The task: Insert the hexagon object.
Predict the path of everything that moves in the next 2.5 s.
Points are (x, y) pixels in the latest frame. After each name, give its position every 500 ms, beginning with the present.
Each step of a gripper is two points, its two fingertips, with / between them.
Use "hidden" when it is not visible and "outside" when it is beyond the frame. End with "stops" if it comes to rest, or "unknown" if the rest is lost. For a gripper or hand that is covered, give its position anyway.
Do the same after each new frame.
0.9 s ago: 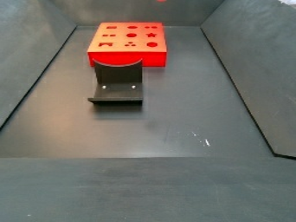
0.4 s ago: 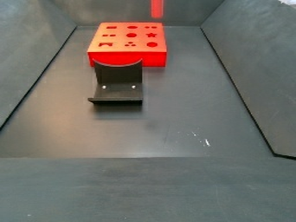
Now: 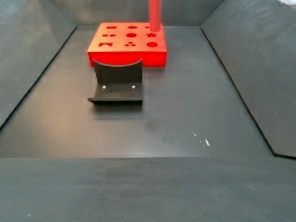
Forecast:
red hexagonal peg: (155, 12) (154, 17) (153, 20) (152, 22) (151, 25) (150, 27)
robot gripper: outside outside (147, 2)/(161, 0) (146, 5)/(160, 3) (145, 10)/(158, 8) (144, 16)/(157, 13)

